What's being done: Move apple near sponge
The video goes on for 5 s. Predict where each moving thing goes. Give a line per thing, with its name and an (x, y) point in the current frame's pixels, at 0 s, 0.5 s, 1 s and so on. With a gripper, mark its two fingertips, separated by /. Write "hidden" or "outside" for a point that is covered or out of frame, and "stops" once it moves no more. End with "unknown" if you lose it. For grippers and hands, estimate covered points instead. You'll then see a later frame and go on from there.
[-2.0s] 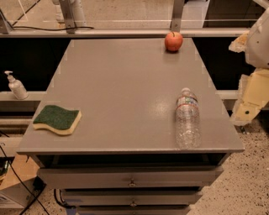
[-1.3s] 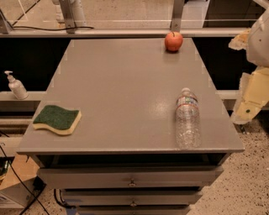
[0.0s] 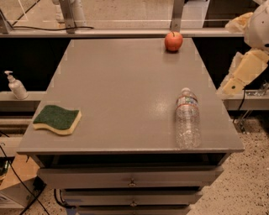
robot gripper: (221, 95)/(227, 28) (204, 81)/(219, 23) (195, 69)/(214, 21) (189, 63)/(211, 23) (184, 62)/(209, 25) (178, 60)/(206, 27) (174, 58)/(203, 29) (173, 58)/(203, 31) (169, 58)/(200, 34) (165, 57)/(193, 35) (163, 56)/(188, 35)

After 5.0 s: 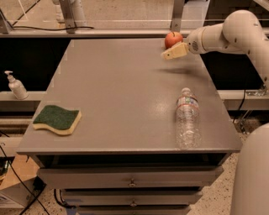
red apple: (174, 42) (174, 42) (172, 42) (170, 42) (170, 42) (169, 36) (166, 30) (164, 31) (154, 37) (143, 51) (136, 59)
robot gripper: (163, 56)/(188, 35) (163, 53)/(186, 34) (163, 51)/(181, 35) (162, 49)/(175, 35) (162, 47)/(173, 35) (161, 43)/(172, 29) (159, 39)/(169, 23) (157, 41)/(167, 24) (149, 48)/(156, 28) (139, 64)/(143, 41) (133, 73)/(135, 49)

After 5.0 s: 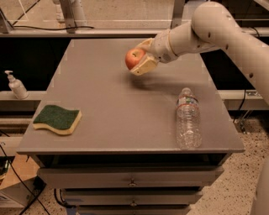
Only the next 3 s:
red apple: (136, 59) (130, 60) (120, 63) (107, 74) (101, 85) (98, 93) (97, 95)
robot gripper: (133, 73)/(135, 49) (128, 74)/(129, 49) (119, 77)/(117, 50) (107, 88)/(103, 61) (102, 99)/(97, 73) (99, 107)/(94, 81) (97, 108)/(92, 83)

